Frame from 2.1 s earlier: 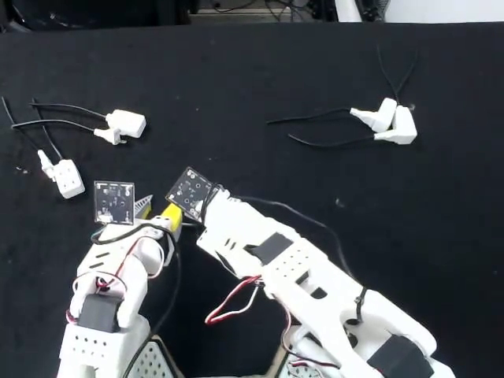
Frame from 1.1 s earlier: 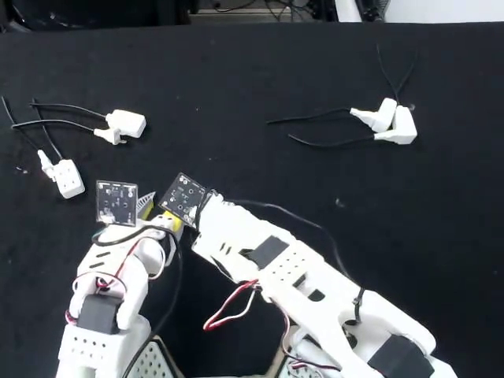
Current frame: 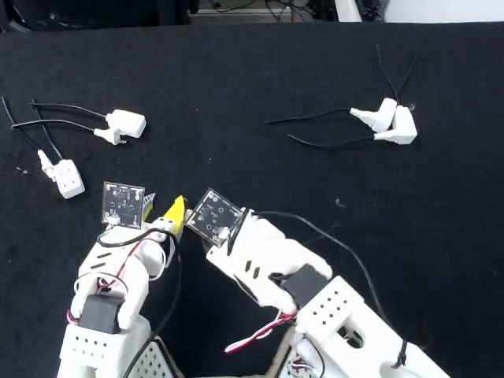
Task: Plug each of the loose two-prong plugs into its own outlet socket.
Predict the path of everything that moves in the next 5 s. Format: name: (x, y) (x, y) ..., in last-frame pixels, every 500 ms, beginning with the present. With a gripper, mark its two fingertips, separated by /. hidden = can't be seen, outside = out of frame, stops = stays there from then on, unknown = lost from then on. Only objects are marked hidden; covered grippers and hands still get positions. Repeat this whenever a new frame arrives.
right gripper: (210, 235)/(220, 224) (210, 235)/(220, 224) (210, 235)/(220, 224) (239, 243)/(248, 231) (264, 261)/(272, 246) (285, 264)/(293, 247) (281, 261)/(289, 244) (307, 276)/(313, 257) (303, 283)/(308, 263) (296, 279)/(302, 259) (297, 284)/(300, 264)

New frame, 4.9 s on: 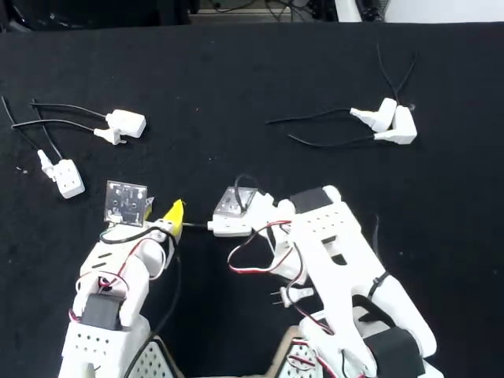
right gripper: (295, 280)/(299, 260) (308, 301)/(303, 280) (303, 297)/(301, 282) (276, 258)/(278, 245) (233, 243)/(239, 231) (230, 241)/(237, 228) (225, 236)/(232, 223) (220, 227)/(227, 215) (219, 224)/(226, 212) stops

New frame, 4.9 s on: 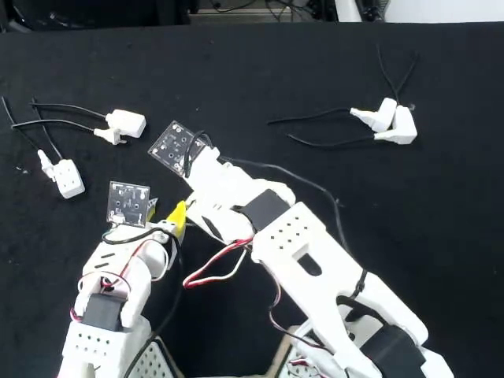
left gripper: (157, 198)/(184, 201) (151, 200)/(178, 202) (137, 209)/(164, 209) (127, 213)/(154, 212) (129, 217)/(154, 216) stops
right gripper: (218, 221)/(226, 209) (224, 219)/(230, 207) (249, 222)/(251, 209) (254, 217)/(253, 204) (250, 212)/(249, 199) (249, 209)/(248, 195) (251, 210)/(250, 197) (246, 212)/(245, 198) (249, 227)/(249, 213) (248, 228)/(249, 214) (247, 232)/(247, 219)

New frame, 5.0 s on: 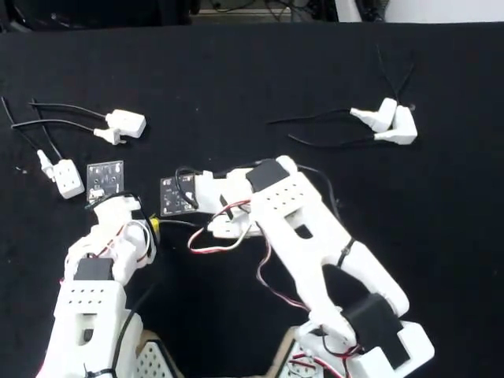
left gripper: (129, 217)/(154, 217) (129, 217)/(154, 217) (129, 217)/(154, 217) (129, 217)/(154, 217) (129, 217)/(154, 217) (129, 217)/(154, 217) (129, 217)/(154, 216) (124, 216)/(149, 214) (118, 214)/(143, 211) stops
right gripper: (247, 232)/(247, 219) (247, 234)/(247, 220) (247, 234)/(247, 220) (247, 235)/(247, 221) (246, 233)/(248, 220) (243, 231)/(249, 218) (240, 228)/(248, 216) (238, 231)/(246, 219) (237, 235)/(245, 223) (236, 237)/(244, 226) (235, 239)/(243, 228)

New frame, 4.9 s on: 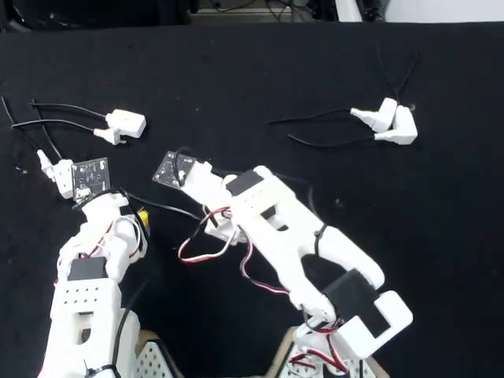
white outlet socket with black cord: (225, 228) (225, 228) (226, 230) (227, 235) (227, 236) (228, 235) (235, 225) (245, 213) (248, 211) stops
right gripper: (235, 239)/(243, 228) (235, 239)/(243, 228) (237, 240)/(244, 229) (238, 245)/(244, 233) (238, 247)/(244, 235) (240, 246)/(244, 233) (245, 239)/(251, 226) (253, 228)/(263, 218) (257, 228)/(267, 218) stops

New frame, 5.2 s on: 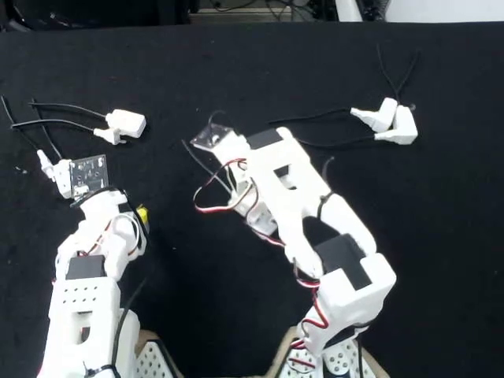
white outlet socket with black cord: (251, 211) (248, 214) (251, 211) (291, 173) (346, 157) (401, 142) (434, 134) (432, 138) (425, 141) (419, 144) (413, 146)
white two-prong plug with black cord: (266, 222) (264, 226) (266, 223) hidden hidden hidden hidden hidden hidden hidden (406, 154)
right gripper: (261, 227)/(271, 217) (258, 231)/(269, 221) (261, 228)/(271, 218) (298, 189)/(310, 182) (349, 172)/(362, 168) (401, 154)/(414, 155) (431, 146)/(445, 148) (430, 143)/(448, 146) (433, 113)/(454, 116) (436, 82)/(460, 87) (439, 57)/(465, 63)

